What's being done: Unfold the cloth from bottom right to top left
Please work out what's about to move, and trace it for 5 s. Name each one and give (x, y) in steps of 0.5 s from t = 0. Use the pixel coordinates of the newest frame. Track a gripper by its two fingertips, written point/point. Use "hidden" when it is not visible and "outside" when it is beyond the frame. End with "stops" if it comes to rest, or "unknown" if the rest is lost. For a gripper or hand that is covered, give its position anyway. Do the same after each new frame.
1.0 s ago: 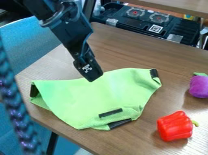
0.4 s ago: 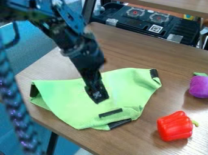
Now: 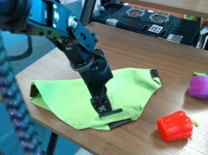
green cloth with black tabs: (97, 97) (97, 97) (97, 97) (97, 97) (98, 98) (98, 98) (98, 98) (99, 96) (102, 88) (102, 83) (102, 81)
black robot gripper: (101, 116)/(111, 113) (103, 121)/(112, 117) (105, 125)/(112, 122) (106, 129)/(113, 127) (106, 130)/(112, 128) (104, 126)/(109, 125) (101, 120)/(106, 118) (95, 79)/(101, 76) (91, 49)/(97, 44) (85, 37)/(91, 33) (78, 35)/(84, 32)

